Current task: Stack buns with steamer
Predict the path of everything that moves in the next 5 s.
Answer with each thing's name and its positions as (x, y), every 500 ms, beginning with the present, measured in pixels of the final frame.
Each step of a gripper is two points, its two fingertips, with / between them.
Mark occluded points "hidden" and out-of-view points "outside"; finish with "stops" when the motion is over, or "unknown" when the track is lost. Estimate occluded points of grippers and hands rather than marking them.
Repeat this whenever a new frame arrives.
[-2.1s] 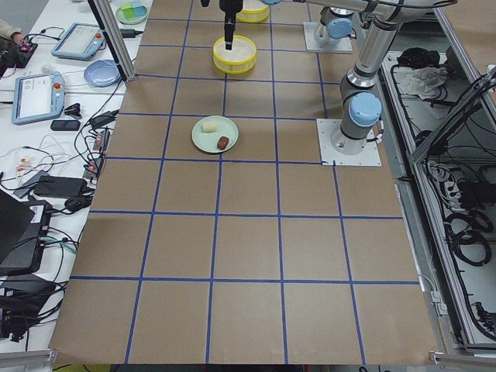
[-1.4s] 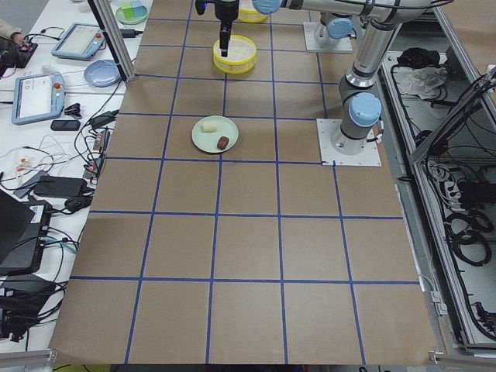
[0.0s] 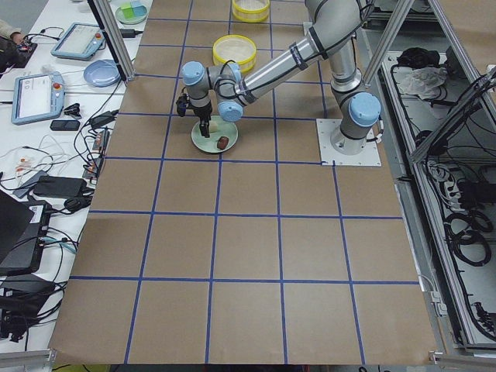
pale white bun: (208, 126) (208, 127) (208, 128) (215, 99) (223, 62) (230, 47) (235, 50) (235, 51) (235, 53) (235, 53) hidden
yellow steamer tier: (250, 8) (250, 8) (250, 8) (250, 8) (250, 8) (250, 8) (250, 8) (250, 8) (250, 8) (248, 12) (242, 21)
robot's left gripper: (208, 136)/(210, 120) (210, 137)/(209, 122) (210, 132)/(210, 128) (212, 110)/(212, 108) (221, 63)/(221, 61) (232, 46)/(232, 45) (236, 50)/(235, 47) (237, 54)/(234, 41) (237, 53)/(234, 40) (223, 58)/(222, 44) (217, 84)/(217, 70)
robot's right gripper: outside outside outside outside outside outside outside outside outside outside (231, 6)/(231, 5)

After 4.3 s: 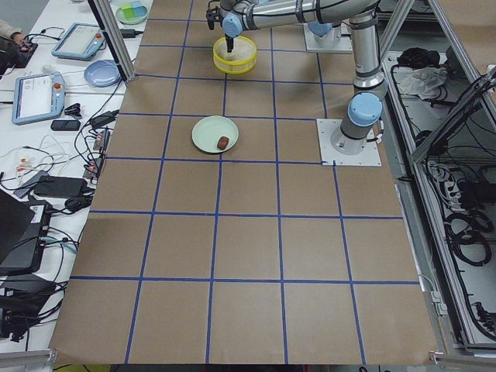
brown bun: (222, 143) (222, 143) (222, 143) (222, 143) (222, 143) (222, 141) (220, 138) (214, 125) (217, 93) (226, 53) (229, 49)
yellow steamer tier: (250, 8) (244, 17) (239, 27) (233, 37) (232, 39) (233, 41) stops
robot's left gripper: (228, 54)/(226, 40) (219, 71)/(219, 57) (214, 110)/(216, 94) (215, 136)/(217, 121) (220, 145)/(223, 130) (223, 147)/(225, 134) (221, 142)/(222, 139) (213, 126)/(213, 124) (218, 85)/(218, 83) (228, 52)/(227, 50) (232, 44)/(231, 41)
robot's right gripper: outside outside (231, 16)/(231, 15) (234, 24)/(234, 23) (233, 27)/(233, 26) (235, 29)/(235, 28) (236, 29)/(236, 26) (230, 12)/(229, 1) outside stops

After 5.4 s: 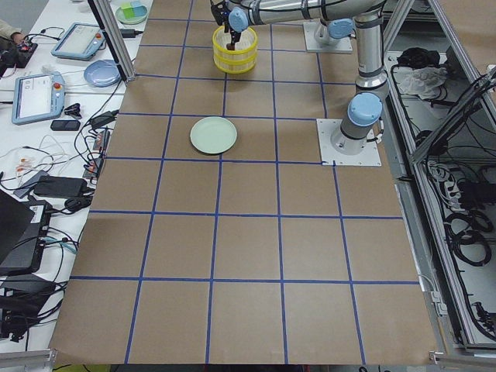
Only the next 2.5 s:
robot's left gripper: (233, 46)/(227, 36) (233, 46)/(226, 32) (224, 47)/(221, 32) (218, 55)/(218, 41) (219, 52)/(220, 38) (222, 47)/(223, 32)

